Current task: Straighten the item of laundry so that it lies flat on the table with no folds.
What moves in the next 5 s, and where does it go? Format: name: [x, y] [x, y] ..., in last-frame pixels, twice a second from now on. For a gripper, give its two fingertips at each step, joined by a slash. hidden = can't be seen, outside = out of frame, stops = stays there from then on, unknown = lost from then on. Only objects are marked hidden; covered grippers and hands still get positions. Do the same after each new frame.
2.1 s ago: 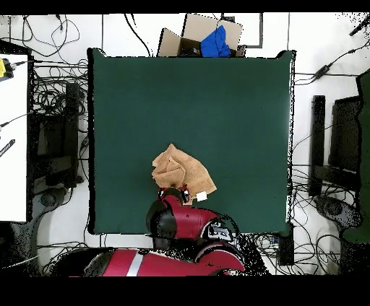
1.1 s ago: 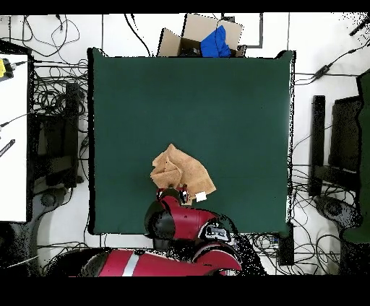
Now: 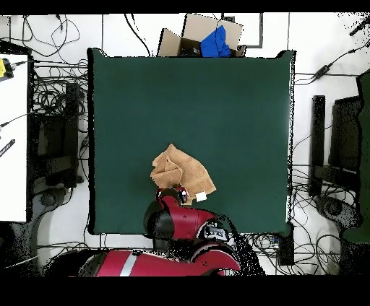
gripper: [176, 186]/[176, 186] [178, 185]/[178, 185] [174, 185]/[185, 184] [175, 184]/[185, 184] [173, 181]/[183, 181] [170, 171]/[181, 171] [170, 169]/[181, 169] [169, 170]/[180, 170] [165, 173]/[175, 173] [164, 173]/[175, 173] [169, 171]/[180, 171]

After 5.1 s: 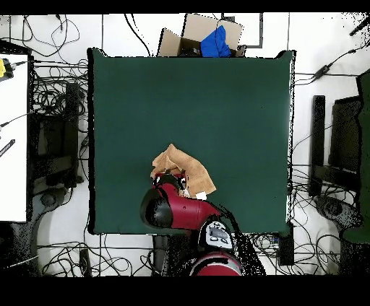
gripper: [170, 171]/[181, 170] [170, 169]/[181, 168] [171, 167]/[182, 167] [171, 168]/[181, 167] [170, 167]/[181, 167] [171, 168]/[182, 167] [171, 171]/[182, 171] [171, 171]/[182, 170] [177, 169]/[177, 169] [178, 171]/[178, 171] [181, 168]/[181, 168]

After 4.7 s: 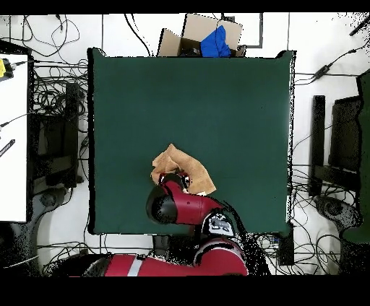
tan towel: [182, 175] [183, 174] [183, 173] [184, 172] [185, 172] [187, 172] [194, 175] [201, 181] [206, 189] [215, 192] [227, 193]
gripper: [179, 171]/[179, 171] [181, 167]/[181, 167] [184, 166]/[184, 166] [187, 166]/[187, 166] [191, 179]/[191, 179] [199, 195]/[199, 195] [210, 199]/[210, 199] [221, 201]/[221, 201] [222, 210]/[222, 210] [232, 213]/[232, 213] [250, 211]/[250, 211]

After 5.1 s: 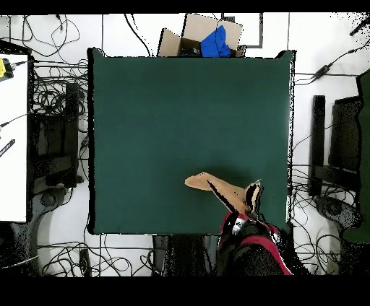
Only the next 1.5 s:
tan towel: [228, 193] [240, 197] [245, 196] [245, 196]
gripper: [251, 212]/[251, 212] [266, 214]/[266, 214] [270, 213]/[270, 213] [269, 212]/[269, 212]

